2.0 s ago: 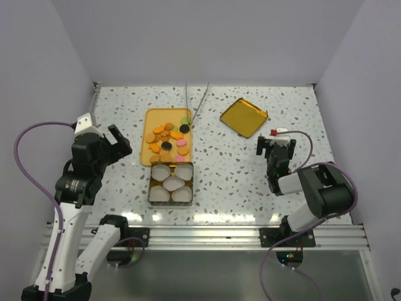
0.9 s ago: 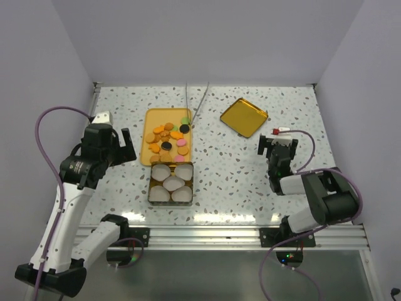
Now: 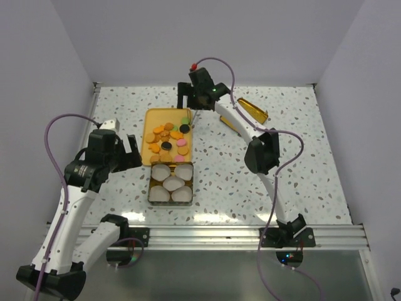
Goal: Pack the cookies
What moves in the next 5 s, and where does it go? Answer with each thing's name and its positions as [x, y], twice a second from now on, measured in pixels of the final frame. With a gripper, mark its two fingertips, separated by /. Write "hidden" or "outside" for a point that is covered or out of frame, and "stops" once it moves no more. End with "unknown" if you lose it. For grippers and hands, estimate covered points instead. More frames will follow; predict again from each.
metal tongs: [194, 104] [194, 104] [194, 104] [194, 104] [206, 94] [206, 95] [200, 122] [189, 139] [199, 132] [201, 124] [196, 119]
robot's left gripper: [117, 163]/[141, 158] [120, 165]/[144, 161] [122, 163]/[146, 162] [120, 162]/[145, 161] [121, 158]/[146, 157] [139, 144]/[162, 141] [146, 139]/[168, 134] [169, 141]/[185, 131] [172, 128]/[185, 113] [184, 130]/[194, 112] [192, 122]/[198, 104]
robot's right gripper: [179, 107]/[198, 108] [180, 115]/[199, 115] [182, 118]/[200, 118] [187, 115]/[194, 116] [201, 109]/[206, 109] [207, 107]/[212, 107] [206, 132]/[211, 132] [193, 141]/[197, 140] [204, 135]/[209, 134] [202, 126]/[208, 125] [193, 122]/[198, 121]

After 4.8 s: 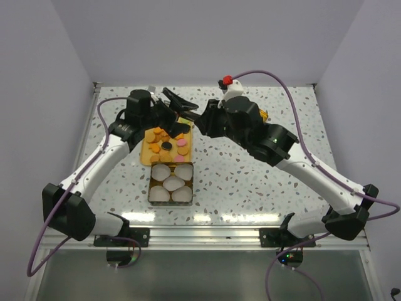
metal tongs: [197, 119] [194, 121] [191, 123] [187, 125] [182, 128] [183, 131] [187, 131] [179, 140] [173, 144] [174, 147] [175, 148]
robot's left gripper: [190, 126]/[197, 106] [196, 105]/[196, 104] [192, 104]/[192, 103] [189, 106]/[190, 105] [184, 110]/[187, 107] [170, 116]/[184, 100] [134, 138]/[152, 124] [121, 152]/[142, 141] [119, 155]/[141, 144] stops
robot's right gripper: [196, 121]/[201, 120] [194, 130]/[200, 129] [182, 126]/[203, 121] [170, 130]/[189, 122] [180, 130]/[185, 127] [182, 138]/[187, 136] [190, 143]/[195, 141] [178, 157]/[186, 155] [174, 157]/[184, 155] [176, 162]/[184, 159] [176, 161]/[185, 158]

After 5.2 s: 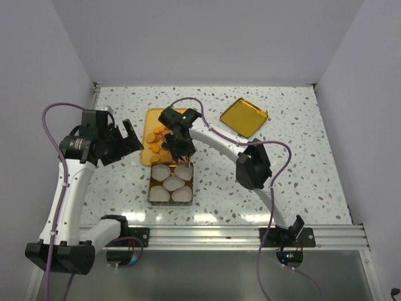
metal tongs: [175, 149] [175, 149] [177, 142] [184, 137] [183, 164] [177, 178] [168, 174] [179, 139] [179, 150] [179, 156] [179, 156]
round orange cookie: [165, 134] [165, 134] [168, 127] [172, 122] [166, 151] [162, 167] [158, 177] stops
robot's left gripper: [121, 157]/[143, 147] [122, 158]/[143, 147] [122, 158]/[143, 147] [122, 157]/[143, 147] [117, 157]/[139, 146] [118, 156]/[139, 145] [116, 157]/[139, 146] [115, 157]/[137, 146] stops
robot's right gripper: [177, 161]/[186, 159] [178, 162]/[184, 160] [179, 160]/[185, 158] [184, 146]/[191, 145] [185, 183]/[192, 180] [180, 193]/[186, 190] [174, 190]/[183, 186] [179, 157]/[189, 154] [182, 167]/[191, 164] [181, 170]/[190, 167] [182, 171]/[189, 169]

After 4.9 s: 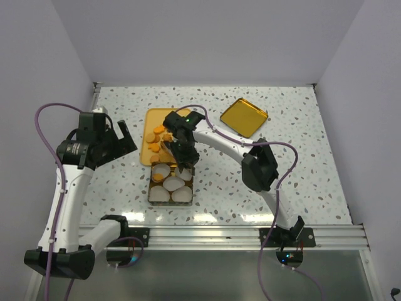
metal tongs: [179, 156] [181, 151] [201, 147] [204, 169] [203, 180] [199, 170] [192, 147] [189, 151] [189, 152] [190, 148] [191, 143]
black sandwich cookie: [167, 145] [172, 141] [184, 130] [186, 155] [186, 168] [185, 172] stops
pink sandwich cookie: hidden hidden [182, 143] [182, 143] [182, 143] [182, 143] [182, 143] [182, 143] [181, 143] [181, 139] [181, 133]
robot's right gripper: [182, 171]/[189, 169] [184, 163]/[190, 161] [204, 163]/[211, 161] [214, 195]/[220, 192] [208, 195]/[214, 192] [204, 189]/[213, 184] [193, 162]/[203, 159] [190, 165]/[200, 162] [192, 166]/[201, 163] [194, 167]/[201, 165] [193, 157]/[200, 155]

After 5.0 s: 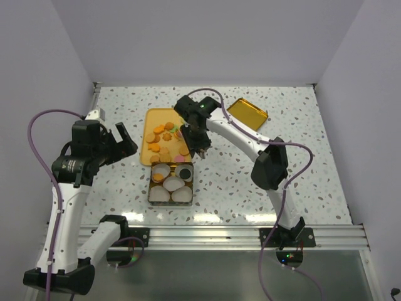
metal tongs: [191, 142] [200, 143] [200, 179] [195, 186] [191, 191] [187, 182] [191, 142] [191, 146] [191, 147] [190, 145] [188, 136]
pink sandwich cookie: [181, 133] [186, 129] [179, 166] [176, 176] [175, 184] [174, 189] stops
orange fish-shaped cookie: [179, 135] [179, 135] [179, 135] [179, 135] [179, 135] [179, 135] [179, 135] [179, 135] [180, 135] [180, 132] [178, 126]
robot's left gripper: [114, 155]/[136, 146] [115, 154]/[137, 144] [115, 158]/[137, 150] [113, 166]/[136, 159] stops
robot's right gripper: [193, 156]/[200, 154] [202, 158]/[209, 156] [205, 194]/[211, 190] [200, 205]/[206, 201] [198, 206]/[205, 200] [192, 197]/[202, 190] [193, 156]/[203, 152] [194, 163]/[203, 159] [193, 161]/[202, 158] [194, 163]/[200, 161] [190, 151]/[196, 149]

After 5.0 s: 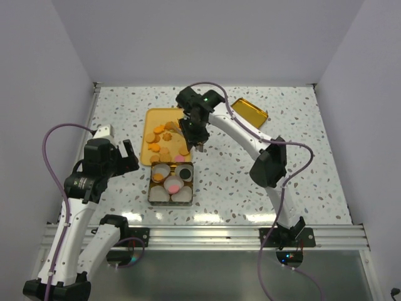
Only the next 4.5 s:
metal tongs: [187, 135] [183, 159] [180, 180] [178, 191] [176, 197] [172, 193] [166, 163] [168, 150] [169, 157] [169, 158]
orange fish-shaped cookie: [178, 125] [170, 148] [165, 170] [163, 183] [161, 190] [160, 196] stops
robot's right gripper: [190, 150]/[196, 148] [189, 168]/[195, 166] [187, 196]/[193, 193] [185, 209]/[190, 205] [183, 213]/[188, 209] [178, 209]/[186, 202] [172, 172]/[182, 167] [172, 166]/[181, 161] [172, 170]/[181, 166] [174, 172]/[182, 168]

